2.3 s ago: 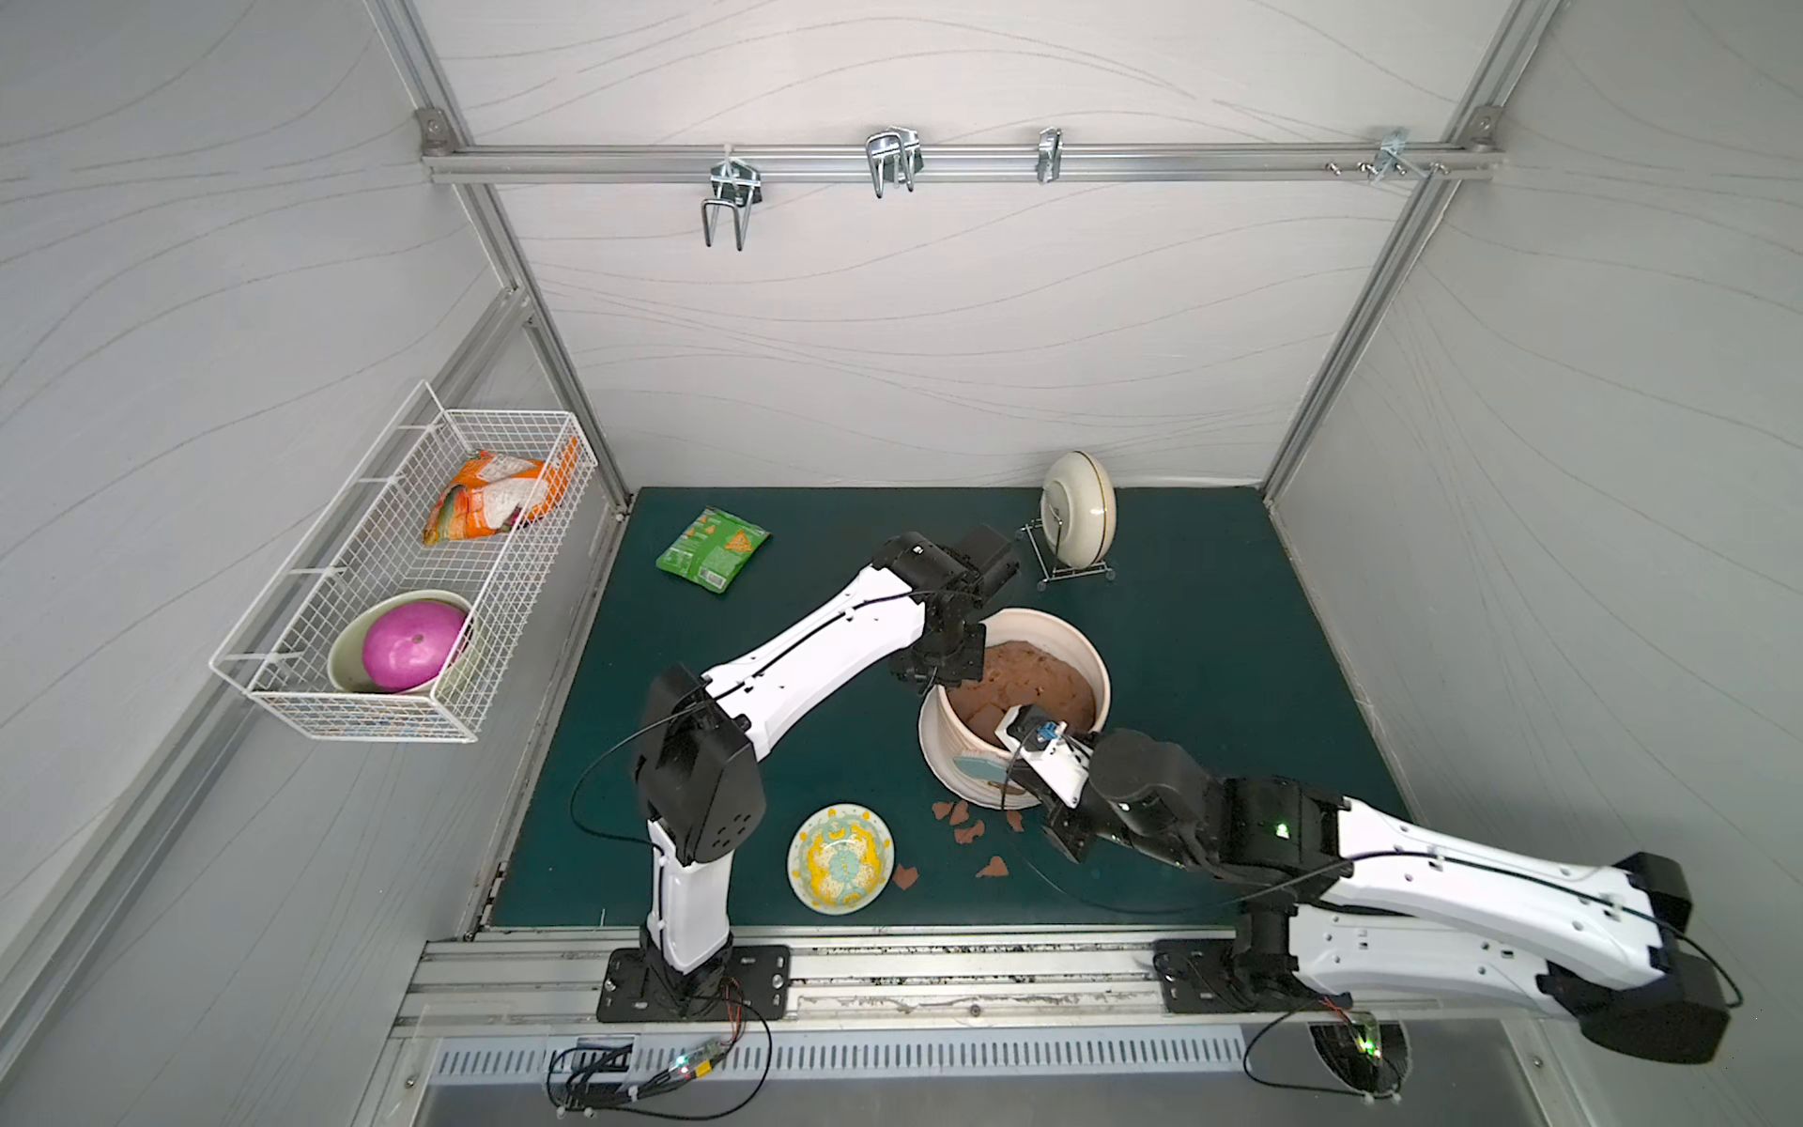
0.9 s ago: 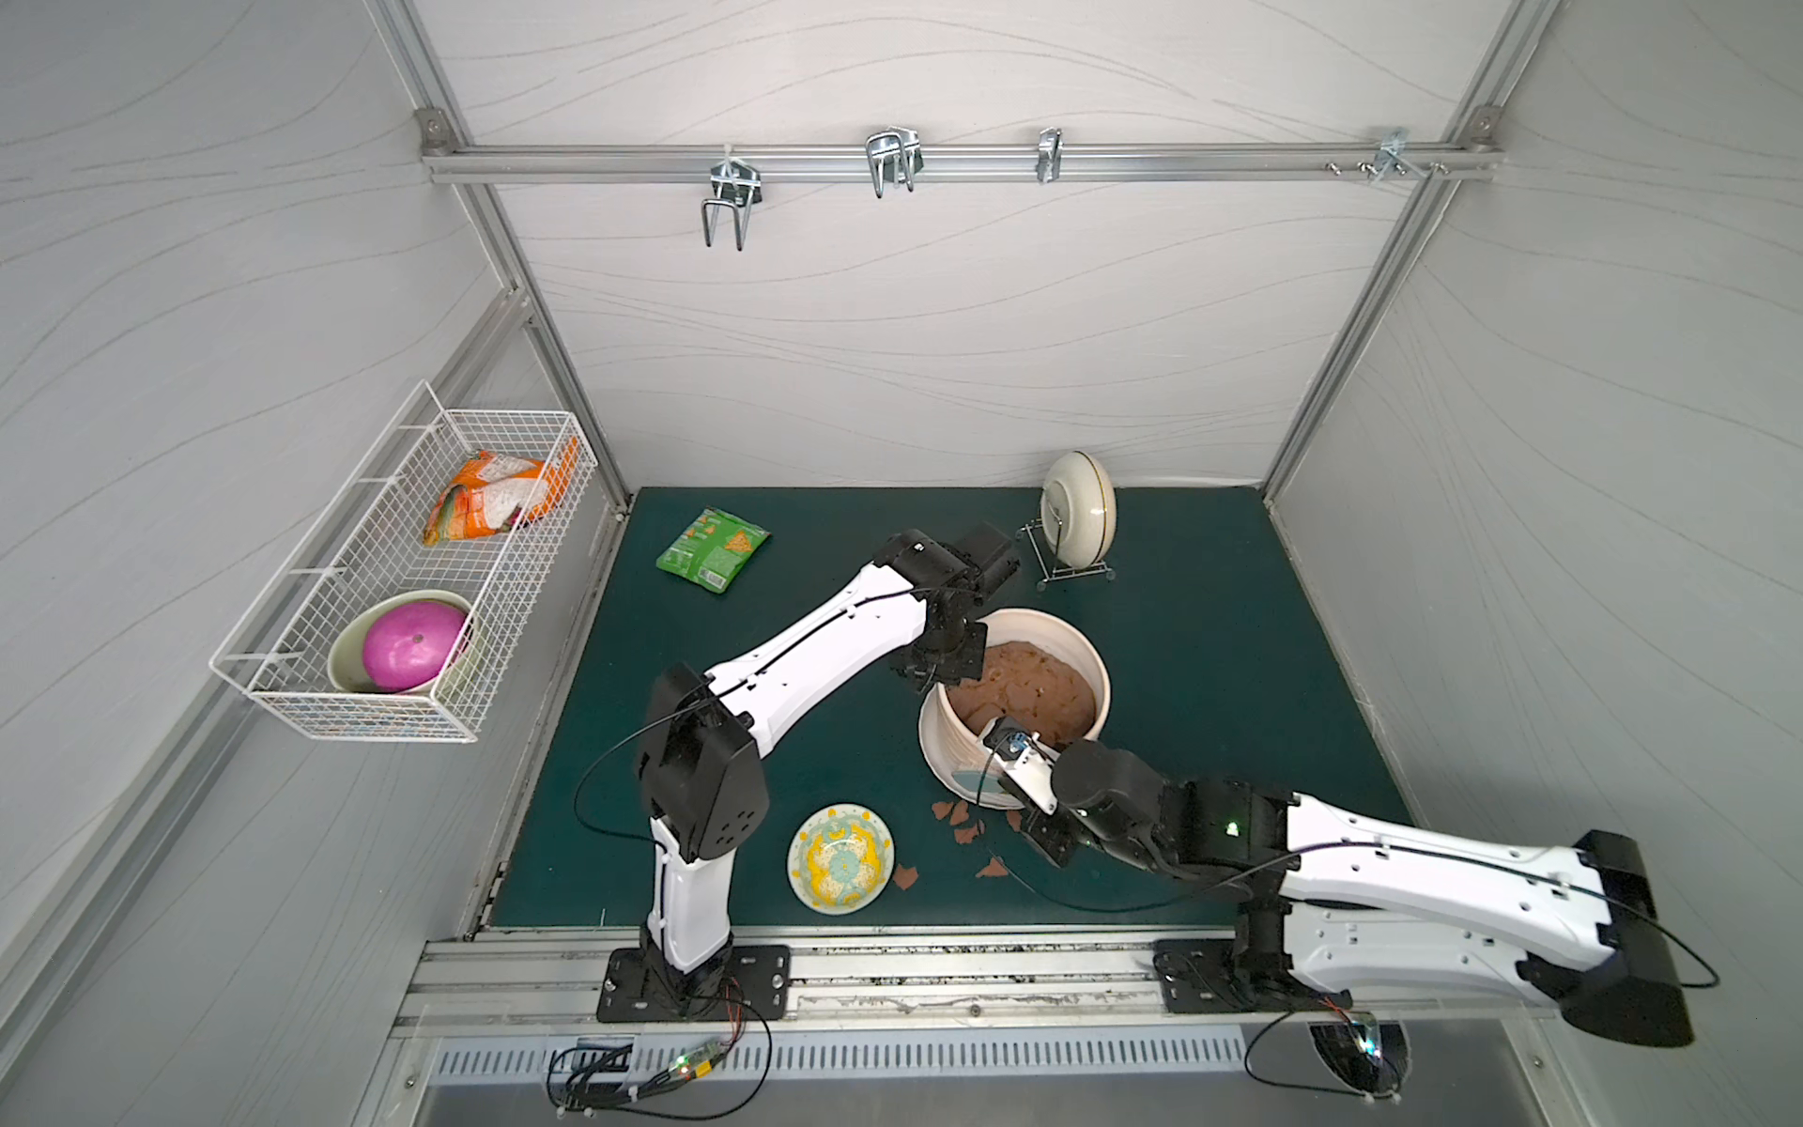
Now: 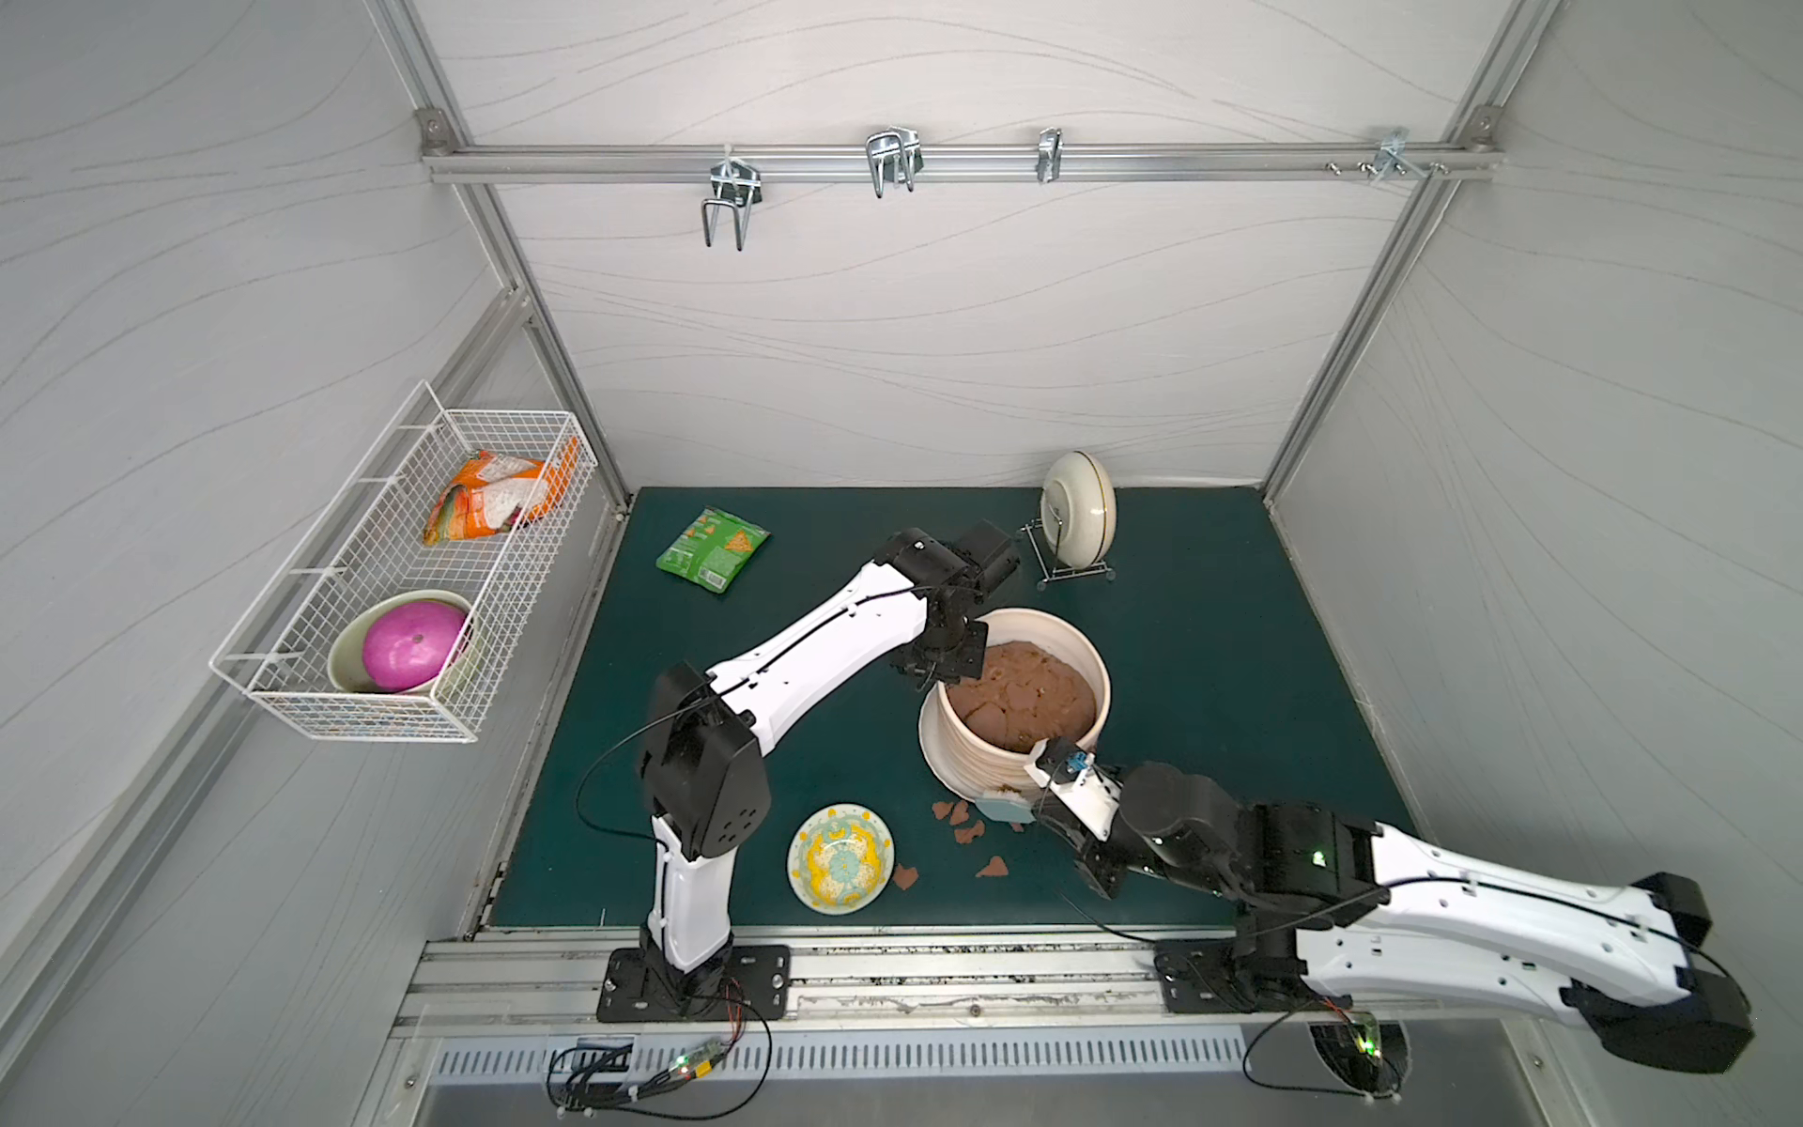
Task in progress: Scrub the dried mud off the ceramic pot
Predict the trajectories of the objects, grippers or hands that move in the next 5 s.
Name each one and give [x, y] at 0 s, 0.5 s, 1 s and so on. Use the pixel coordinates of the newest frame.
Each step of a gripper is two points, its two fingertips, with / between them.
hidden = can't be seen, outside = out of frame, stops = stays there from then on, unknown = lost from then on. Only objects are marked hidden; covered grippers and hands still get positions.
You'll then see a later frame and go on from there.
left gripper: [933, 679]/[955, 682] [933, 676]/[955, 682] [933, 676]/[955, 681] [933, 676]/[955, 679] [934, 699]/[957, 702] [938, 720]/[960, 722] [944, 732]/[966, 732] [942, 727]/[965, 727] [935, 714]/[957, 714] stops

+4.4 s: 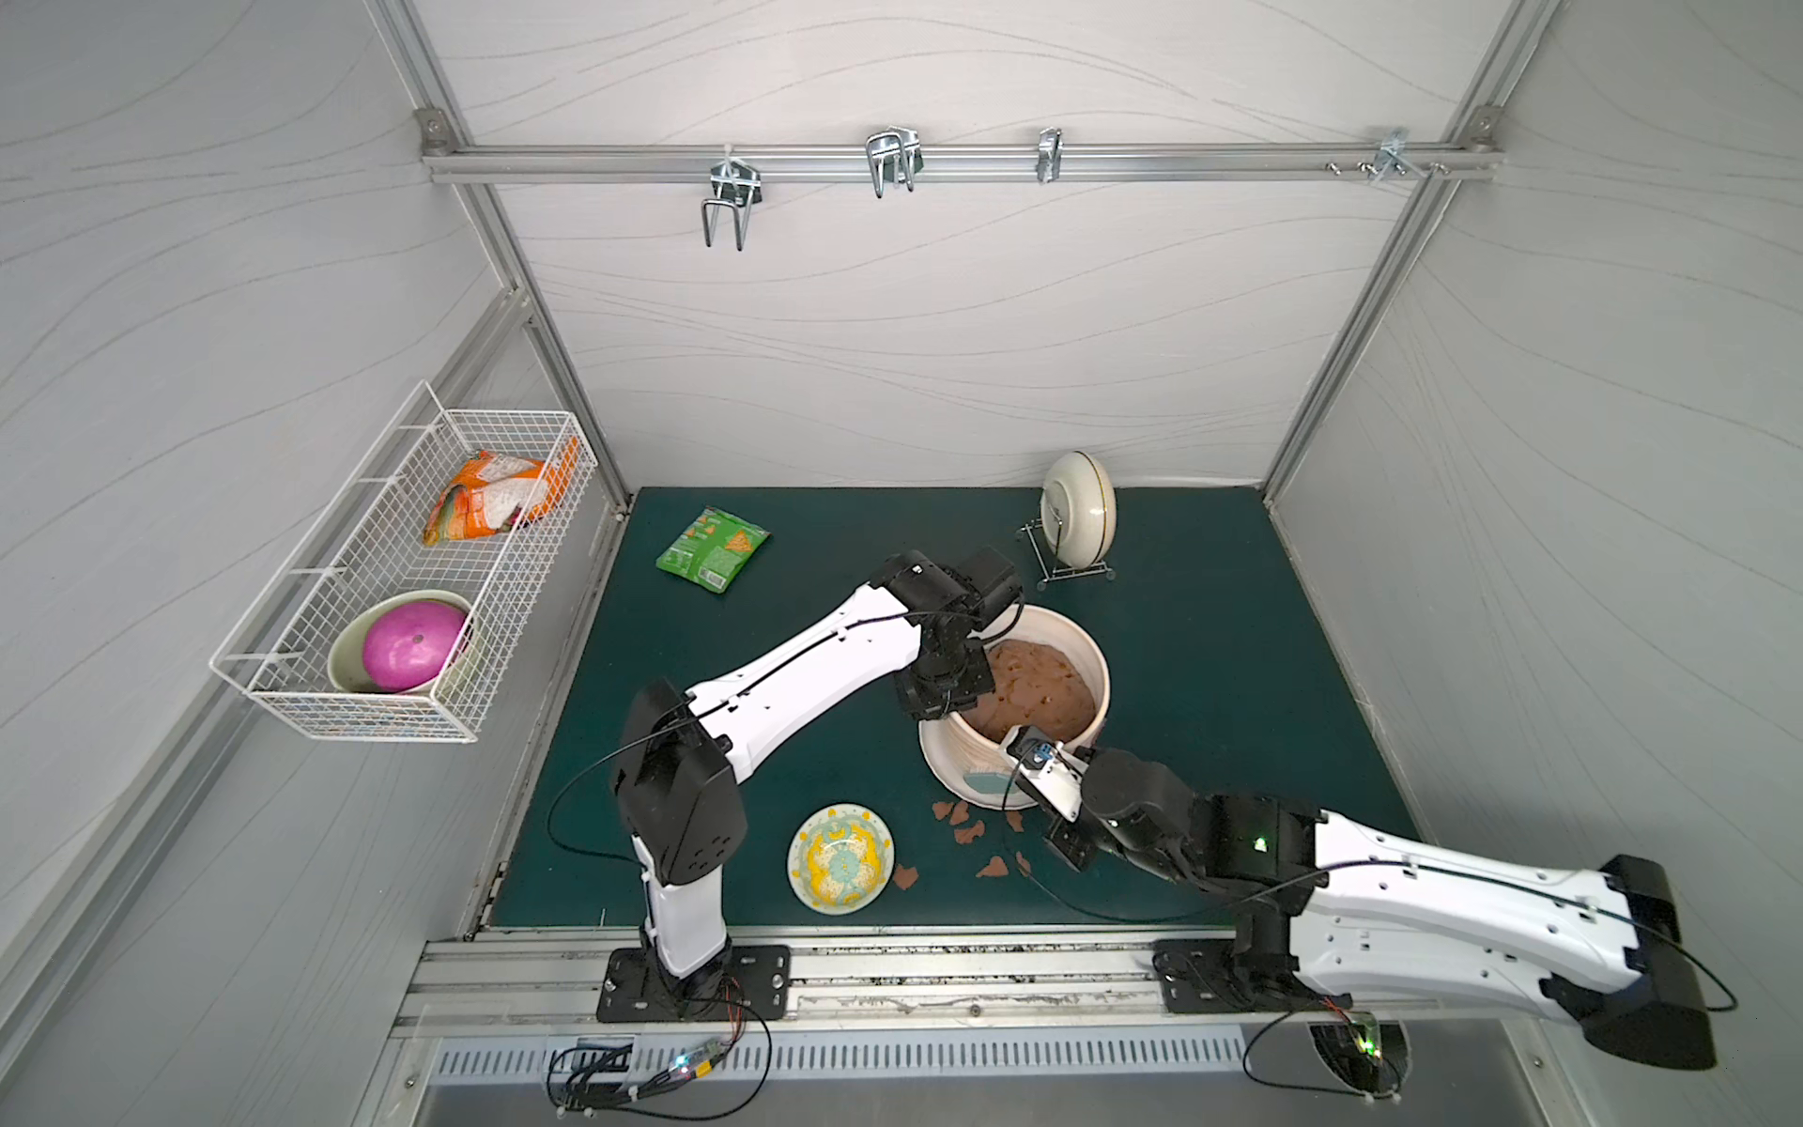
left gripper: [933, 707]/[955, 707] [935, 703]/[957, 703] [938, 701]/[961, 702] [938, 698]/[961, 701] [939, 695]/[961, 698] [941, 692]/[963, 695] [940, 688]/[962, 693] stops

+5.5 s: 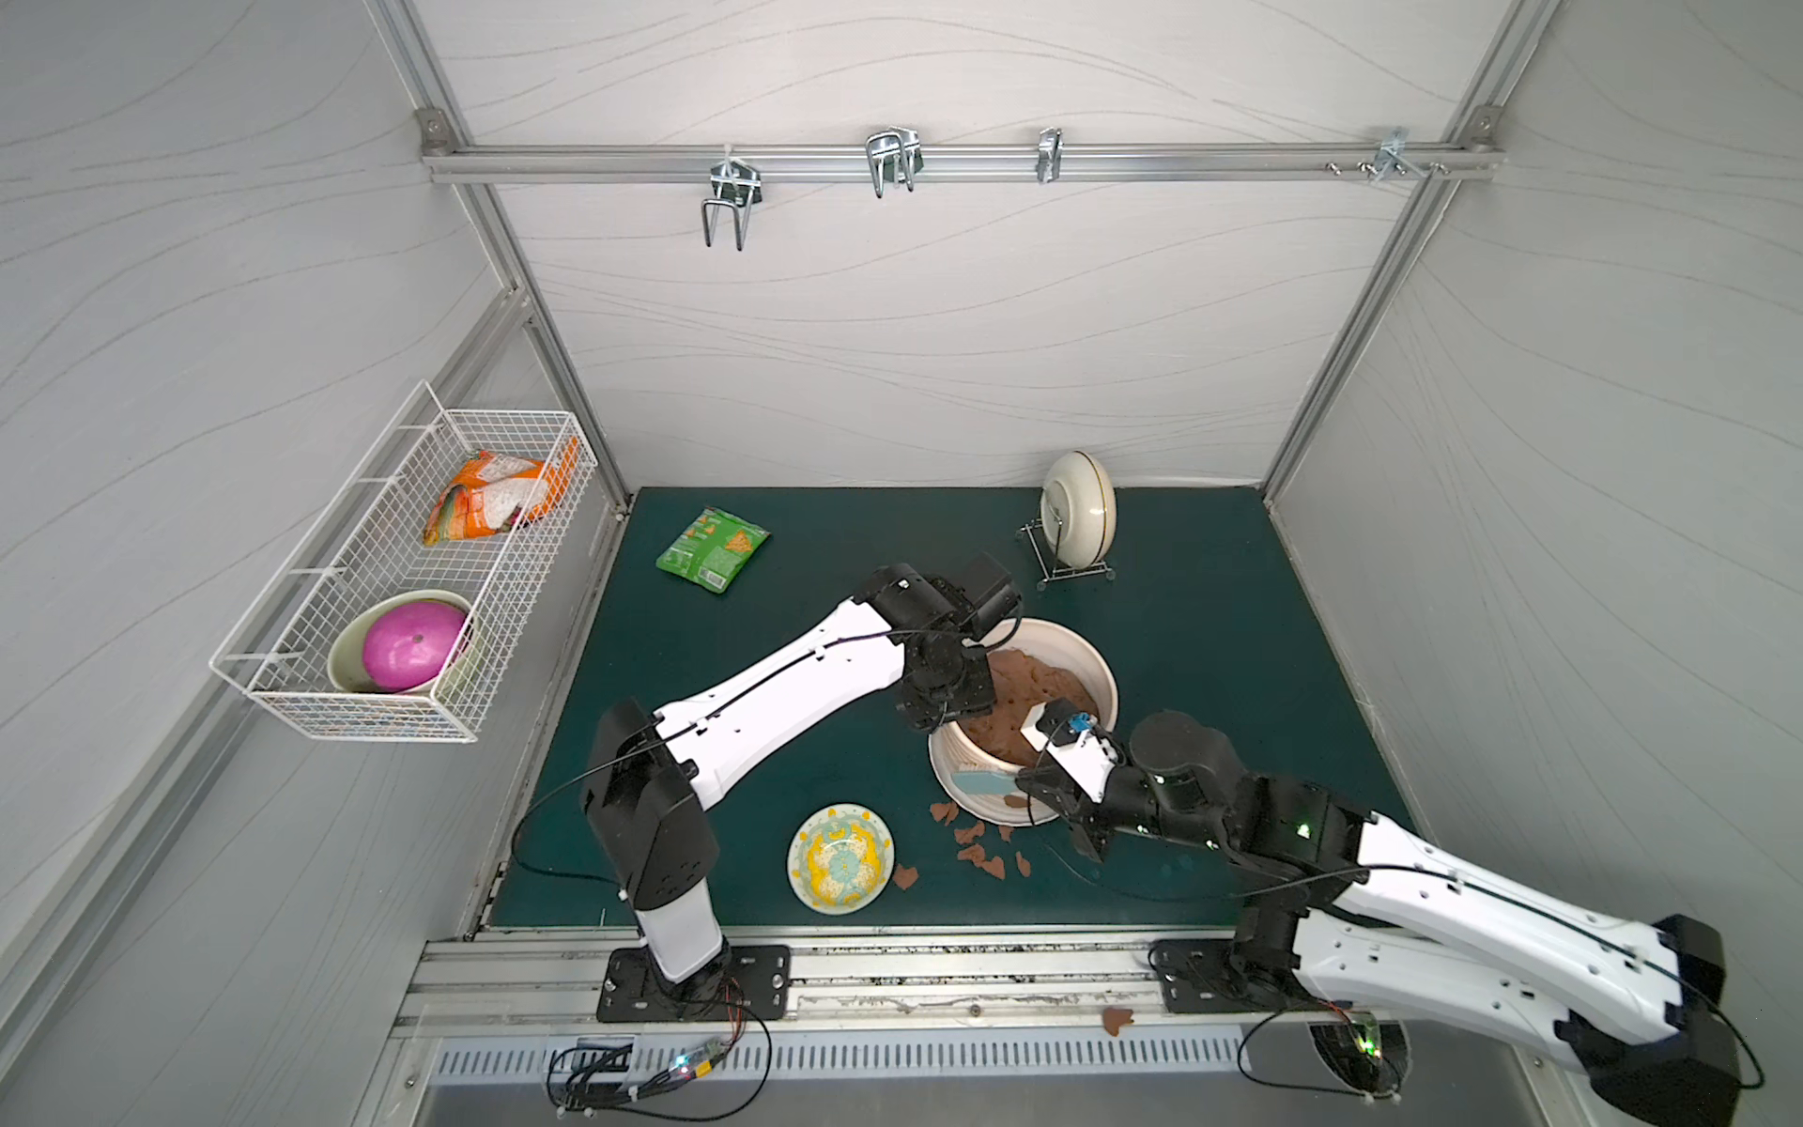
right gripper: [1020, 792]/[1023, 778] [1023, 797]/[1025, 783] [1014, 811]/[1020, 797] stops

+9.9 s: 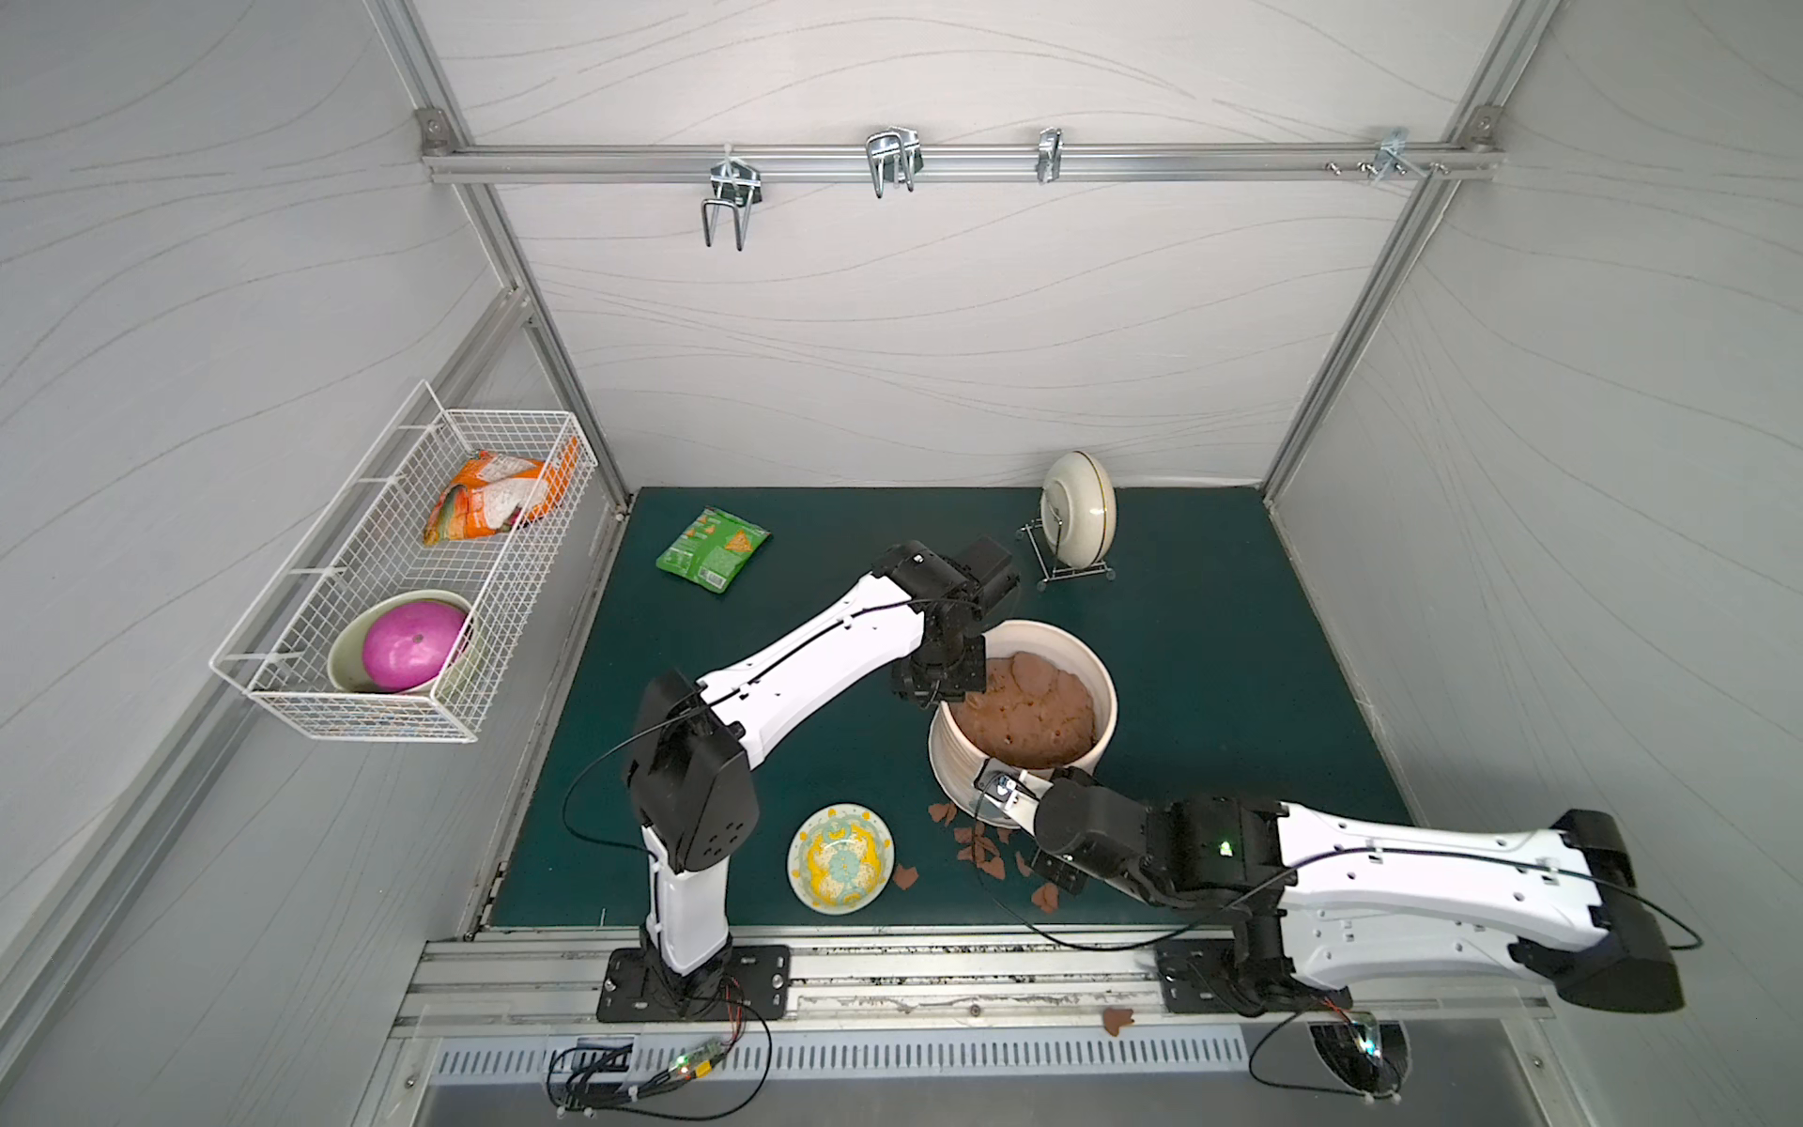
light blue scrub brush: [1014, 826] [1037, 831] [1048, 832] [1087, 837] [1152, 780] [1169, 730] [1149, 706] [1134, 700] [1122, 708] stops
left gripper: [933, 699]/[955, 702] [932, 695]/[954, 698] [928, 678]/[947, 687] [938, 659]/[955, 673] [941, 656]/[958, 668] [947, 654]/[972, 623] [923, 646]/[932, 612] [902, 649]/[903, 611] [872, 666]/[874, 624] [820, 671]/[821, 632] [786, 683]/[785, 646]
right gripper: [1020, 837]/[1028, 823] [1040, 842]/[1049, 828] [1053, 837]/[1059, 823] [1087, 842]/[1096, 828] [1147, 795]/[1161, 783] [1169, 738]/[1175, 724] [1151, 714]/[1155, 698] [1140, 706]/[1145, 686] [1156, 712]/[1164, 675] [1161, 691]/[1165, 657] [1159, 677]/[1162, 644]

